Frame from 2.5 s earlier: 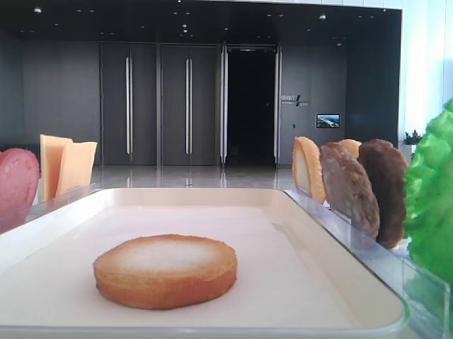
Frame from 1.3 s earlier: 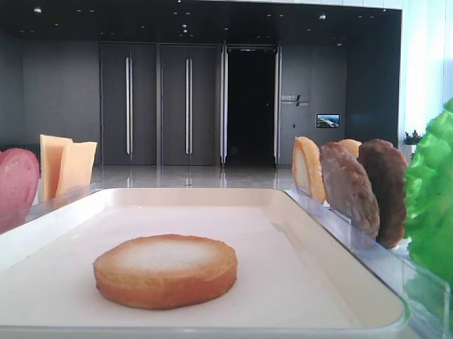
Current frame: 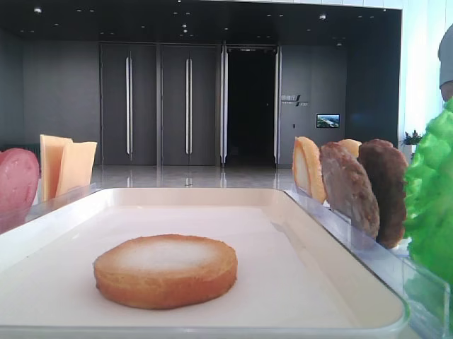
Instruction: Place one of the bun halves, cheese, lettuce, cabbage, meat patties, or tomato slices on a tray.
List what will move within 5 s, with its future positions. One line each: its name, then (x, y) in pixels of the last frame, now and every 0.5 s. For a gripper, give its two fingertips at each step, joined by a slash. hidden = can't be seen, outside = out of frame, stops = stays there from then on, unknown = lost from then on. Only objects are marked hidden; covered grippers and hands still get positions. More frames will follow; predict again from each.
robot's right gripper: outside outside outside outside outside outside (414, 70)/outside (429, 73)/outside (424, 74)/outside (426, 76)/outside (425, 77)/outside

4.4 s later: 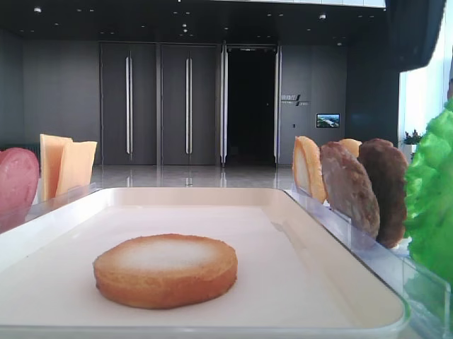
green lettuce leaf: (447, 194) (447, 194) (447, 194) (447, 194) (445, 190) (424, 156) (392, 105) (283, 65) (174, 44) (134, 49) (127, 74)
robot's right gripper: (425, 75)/outside (425, 77)/outside (422, 114)/outside (443, 117)/outside outside outside (389, 29)/(390, 29) outside outside outside (157, 19)/(158, 20)

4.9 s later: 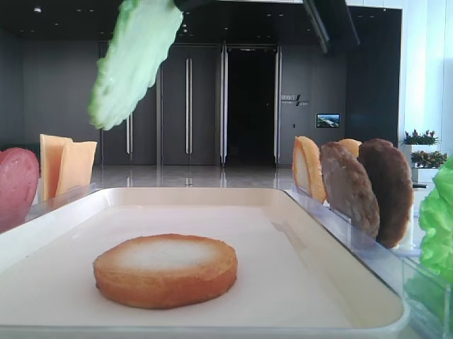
green lettuce leaf: (133, 60) (95, 149) (87, 186) (102, 184) (120, 191) (131, 199) (132, 202) (131, 203) (131, 203) (137, 221) (144, 232)
robot's right gripper: (162, 5)/(162, 6) (122, 96)/(122, 97) (117, 132)/(118, 132) (130, 132)/(130, 133) (152, 140)/(153, 141) (161, 152)/(162, 153) (164, 157)/(165, 158) (158, 150)/(158, 151) (158, 151)/(158, 151) (159, 154)/(170, 170) (149, 140)/(180, 184)

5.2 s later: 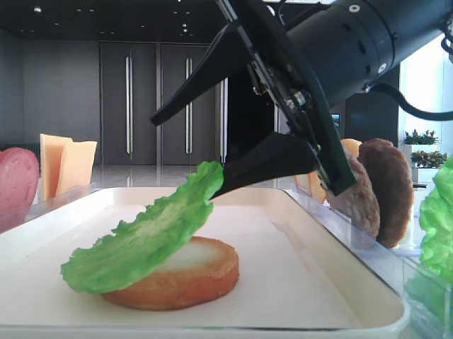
green lettuce leaf: (147, 234) (155, 243) (159, 250) (161, 254) (163, 257) stops
robot's right gripper: (148, 138)/(185, 191) (146, 135)/(200, 206) (159, 153)/(221, 224) (183, 89)/(244, 153) (258, 33)/(318, 70) (337, 29)/(394, 36) (440, 43)/outside outside outside outside outside

